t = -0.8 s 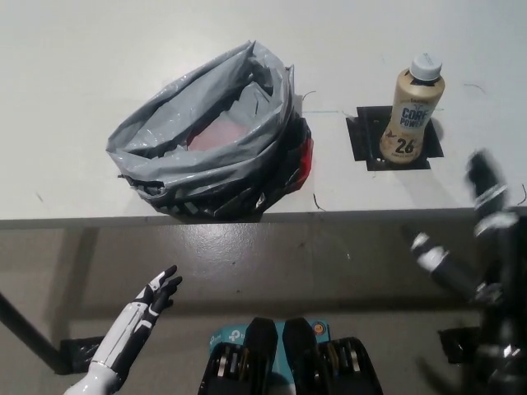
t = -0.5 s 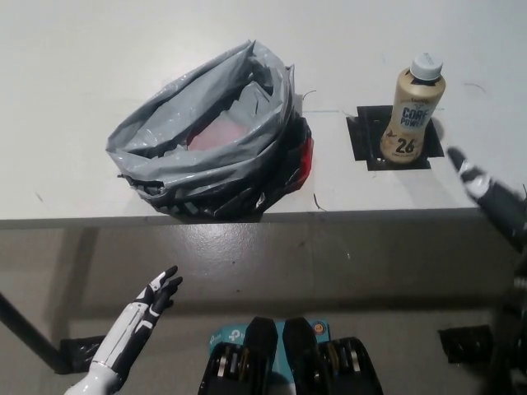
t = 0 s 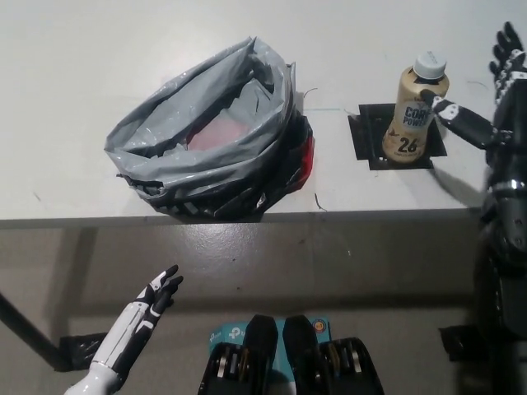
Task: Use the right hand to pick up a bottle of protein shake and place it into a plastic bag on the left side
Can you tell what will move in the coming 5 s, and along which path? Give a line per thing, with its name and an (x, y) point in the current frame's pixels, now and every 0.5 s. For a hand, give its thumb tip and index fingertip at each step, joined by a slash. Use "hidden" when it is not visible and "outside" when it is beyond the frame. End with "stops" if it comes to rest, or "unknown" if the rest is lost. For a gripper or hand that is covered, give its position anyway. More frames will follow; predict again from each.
tan protein shake bottle: (413, 112) (413, 112) (418, 107) (436, 75) (421, 31) (304, 9) (216, 36) (196, 90) (218, 126) stops
left robot hand: (177, 267)/(183, 278) (177, 266)/(182, 277) (176, 265)/(182, 276) (177, 262)/(183, 273) (180, 260)/(185, 272) (181, 262)/(187, 273) (184, 258)/(189, 270) (188, 252)/(193, 263) (191, 248)/(195, 259) (192, 244)/(196, 255) (193, 239)/(197, 251)
right robot hand: (423, 95)/(508, 24) (404, 115)/(471, 58) (397, 125)/(446, 85) (415, 89)/(452, 78) (400, 32)/(435, 24) (280, 17)/(287, 0) (217, 54)/(198, 24) (231, 107)/(205, 51) (254, 86)/(253, 24) (288, 31)/(342, 0) (371, 149)/(427, 0)

